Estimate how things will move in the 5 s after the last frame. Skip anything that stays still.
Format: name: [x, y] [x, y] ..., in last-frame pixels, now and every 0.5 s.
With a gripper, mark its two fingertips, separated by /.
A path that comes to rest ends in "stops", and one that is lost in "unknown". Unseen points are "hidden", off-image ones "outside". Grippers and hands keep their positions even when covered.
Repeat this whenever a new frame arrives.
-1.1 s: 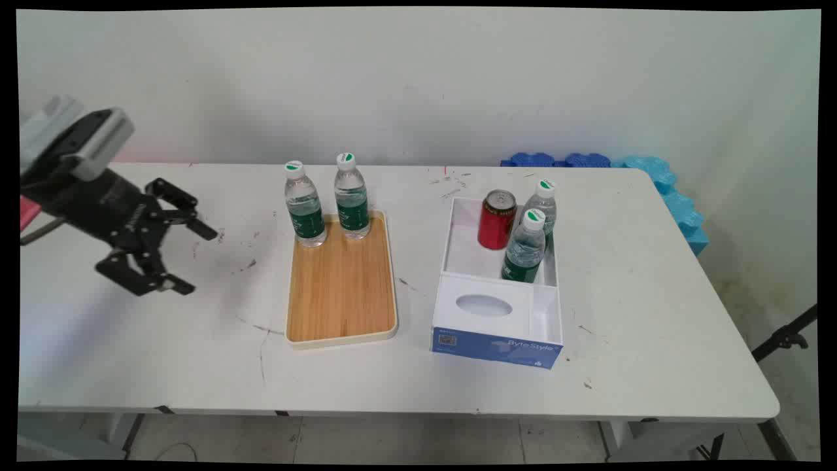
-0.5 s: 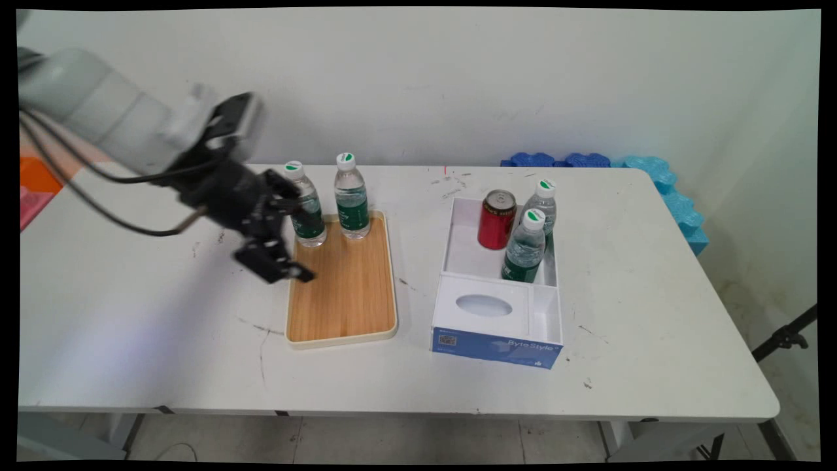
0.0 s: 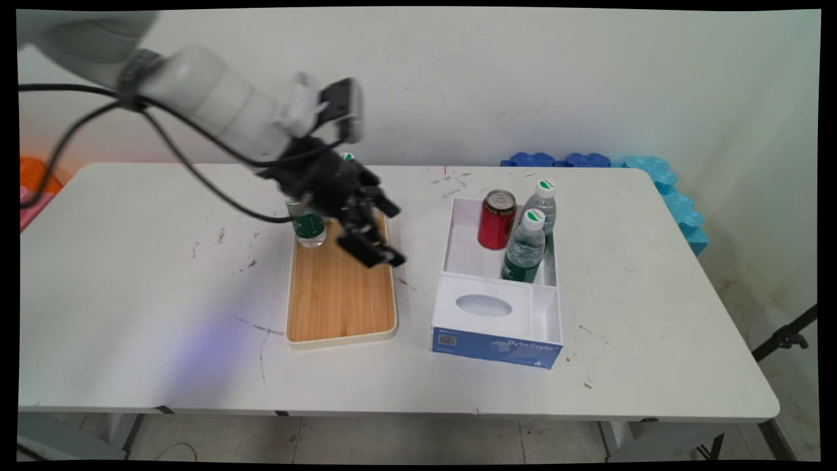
clear water bottle with green label: [524, 251] [524, 251] [524, 251] [524, 251] [525, 252] [525, 249] [515, 223] [470, 201] [417, 202] [378, 217] [354, 225]
black robot gripper: [396, 212]/[402, 262] [465, 209]/[479, 256] [503, 216]/[520, 260] [522, 224]/[535, 264] [531, 229]/[540, 265] [530, 229]/[538, 259] [521, 204]/[529, 232] [475, 180]/[481, 208] [422, 181]/[425, 209] [382, 196]/[384, 223] [358, 205]/[360, 232]

